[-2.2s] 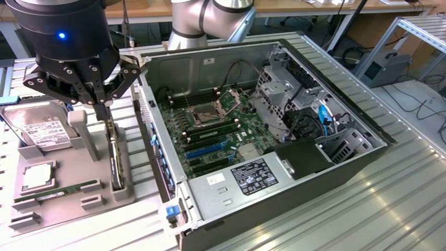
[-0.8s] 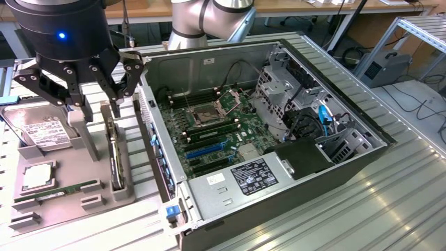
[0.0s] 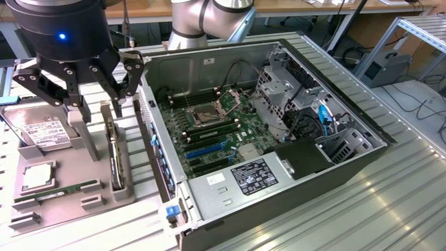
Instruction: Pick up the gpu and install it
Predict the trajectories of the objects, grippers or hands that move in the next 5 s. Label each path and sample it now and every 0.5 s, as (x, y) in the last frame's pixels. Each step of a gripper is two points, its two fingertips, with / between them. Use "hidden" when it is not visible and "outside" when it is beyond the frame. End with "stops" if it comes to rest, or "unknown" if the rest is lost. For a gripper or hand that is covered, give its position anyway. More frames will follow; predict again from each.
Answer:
gripper: (118, 113)/(90, 118) (118, 115)/(91, 119) (118, 115)/(91, 119) (118, 115)/(92, 119) (119, 116)/(92, 120) (119, 118)/(93, 122) (120, 119)/(94, 124) (120, 120)/(94, 125) stops

